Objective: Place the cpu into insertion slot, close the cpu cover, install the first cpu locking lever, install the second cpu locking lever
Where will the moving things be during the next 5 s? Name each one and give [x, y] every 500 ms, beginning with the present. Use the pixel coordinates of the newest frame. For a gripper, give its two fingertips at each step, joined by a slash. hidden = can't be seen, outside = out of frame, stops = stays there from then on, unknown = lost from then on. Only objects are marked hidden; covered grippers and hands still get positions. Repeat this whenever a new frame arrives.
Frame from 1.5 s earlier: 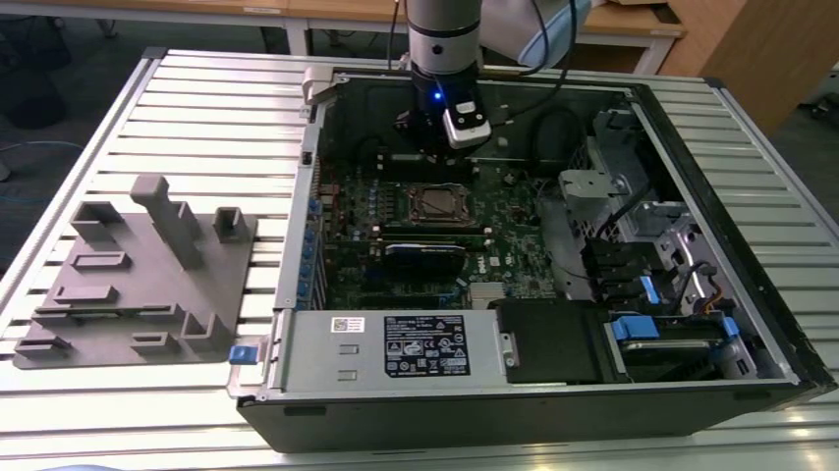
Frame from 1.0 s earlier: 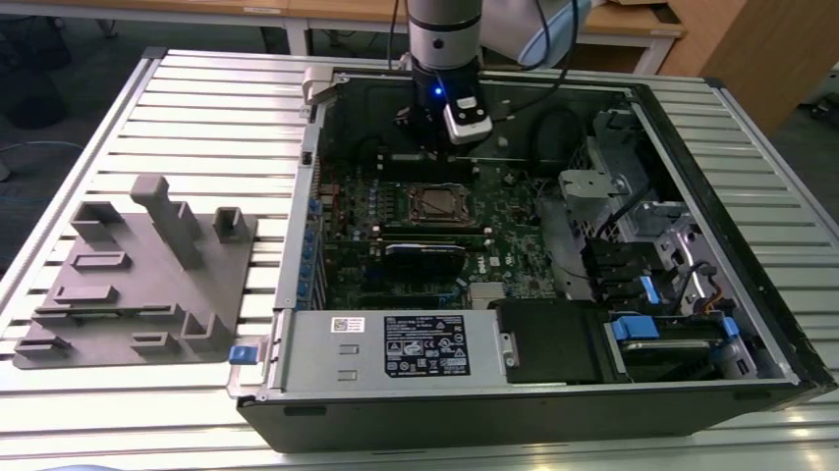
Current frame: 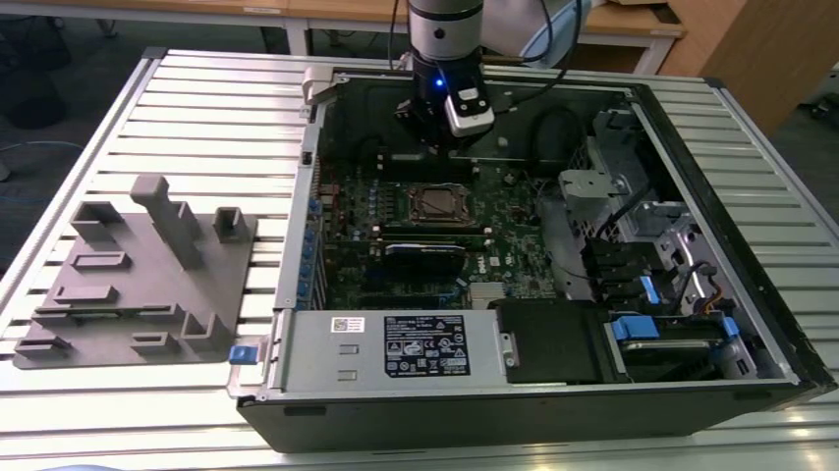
gripper: [444, 169]/[444, 169] [444, 169]/[444, 169] [444, 170]/[444, 170] [445, 173]/[444, 173] [445, 177]/[445, 177] [446, 182]/[445, 182] [446, 185]/[445, 185] stops

